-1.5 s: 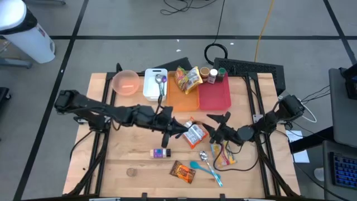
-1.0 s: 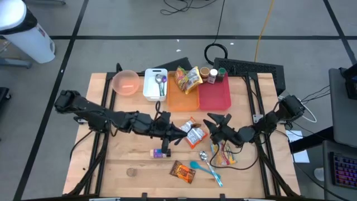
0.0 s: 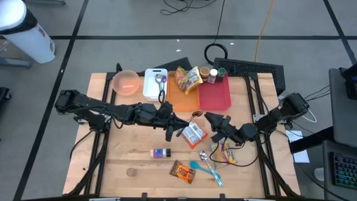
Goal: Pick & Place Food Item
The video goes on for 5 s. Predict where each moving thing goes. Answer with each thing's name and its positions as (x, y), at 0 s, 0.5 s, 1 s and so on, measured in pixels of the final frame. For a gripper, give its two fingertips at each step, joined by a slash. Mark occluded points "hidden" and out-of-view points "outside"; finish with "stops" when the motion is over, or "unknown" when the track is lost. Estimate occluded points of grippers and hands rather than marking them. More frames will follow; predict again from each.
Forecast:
metal spoon with teal handle: (189, 123) (188, 122) (188, 122) (187, 121) (187, 120) (187, 120) (187, 120) (188, 121) (189, 122) (188, 124) (184, 130)
robot's left gripper: (189, 124)/(189, 124) (189, 124)/(189, 124) (188, 122)/(188, 122) (188, 122)/(188, 122) (188, 121)/(188, 122) (188, 122)/(188, 122) (188, 122)/(188, 122) (189, 123)/(189, 127) (190, 116)/(190, 125) (181, 104)/(181, 116) (178, 123)/(179, 134)
robot's right gripper: (204, 115)/(206, 113) (201, 116)/(203, 115) (199, 117)/(201, 118) (196, 111)/(198, 111) (198, 111)/(199, 111) (195, 111)/(197, 111) (195, 111)/(195, 111) (194, 112)/(194, 112) (194, 114)/(194, 113) (192, 117)/(192, 117) (187, 126)/(187, 126)

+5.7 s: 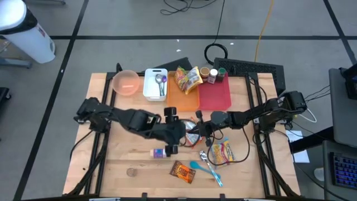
robot's left gripper: (184, 124)/(184, 134) (180, 122)/(181, 131) (180, 124)/(180, 130) (180, 128)/(180, 129) (178, 127)/(178, 127) (166, 111)/(166, 111) (158, 90)/(158, 91) (157, 86)/(157, 86) (159, 83)/(159, 83) stops
robot's right gripper: (188, 132)/(188, 132) (188, 132)/(188, 132) (188, 132)/(188, 132) (188, 132)/(188, 132) (187, 133)/(187, 130) (187, 132)/(186, 124) stops

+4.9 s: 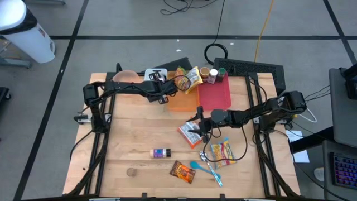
robot's left gripper: (161, 84)/(161, 84) (162, 83)/(162, 84) (159, 80)/(162, 87) (159, 81)/(162, 89) (155, 75)/(160, 83) (152, 92)/(155, 101) (160, 117)/(160, 126) (165, 113)/(166, 122) (166, 102)/(168, 112) (166, 102)/(168, 110) (162, 121)/(161, 132)

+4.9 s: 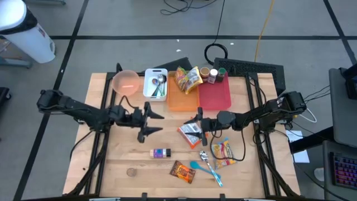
robot's left gripper: (165, 119)/(163, 129) (157, 128)/(155, 139) (154, 134)/(152, 145) (155, 130)/(154, 141) (167, 125)/(168, 136) (164, 134)/(163, 144) (141, 154)/(143, 163) (129, 163)/(134, 171) (126, 169)/(132, 177) (126, 169)/(132, 177) (129, 167)/(134, 175)
robot's right gripper: (184, 133)/(183, 124) (187, 132)/(185, 123) (203, 138)/(201, 129) (202, 140)/(199, 131) (194, 142)/(192, 134) (195, 147)/(193, 140) (193, 145)/(192, 138) (191, 142)/(189, 135) (190, 141)/(188, 134) (187, 141)/(185, 133) (190, 141)/(188, 133)

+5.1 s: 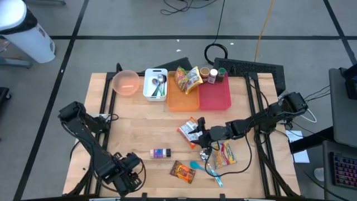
small clear cup: hidden hidden hidden (132, 172) (132, 172) (132, 172) (132, 172) (133, 171) (134, 168) (137, 161) (156, 149)
robot's left gripper: (128, 167)/(134, 175) (127, 169)/(133, 176) (127, 167)/(133, 174) (127, 167)/(132, 174) (126, 167)/(132, 174) (129, 170)/(135, 177) (133, 167)/(138, 174) (132, 167)/(138, 173) (132, 168)/(137, 173) (138, 156)/(142, 162) (158, 144)/(161, 152)
robot's right gripper: (190, 141)/(188, 133) (189, 141)/(187, 133) (189, 141)/(187, 133) (189, 141)/(187, 133) (189, 141)/(187, 133) (189, 141)/(188, 133) (189, 141)/(188, 133) (189, 141)/(188, 133) (189, 141)/(188, 133) (187, 145)/(185, 137) (186, 145)/(185, 142)

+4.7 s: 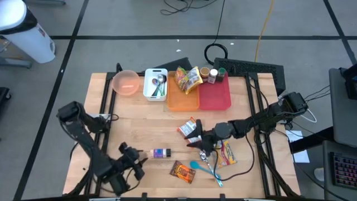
small clear cup: (143, 155) (165, 145) (176, 142) (181, 142) (179, 141) (181, 143) (182, 146) (184, 144) (190, 138) (177, 134) (172, 143)
robot's left gripper: (144, 150)/(148, 157) (168, 139)/(170, 147) (180, 138)/(181, 147) (185, 138)/(186, 147) (183, 137)/(184, 145) (187, 139)/(187, 148) (189, 140)/(188, 148) (190, 139)/(190, 148) (196, 135)/(196, 144) (180, 130)/(181, 138) (174, 141)/(174, 149)

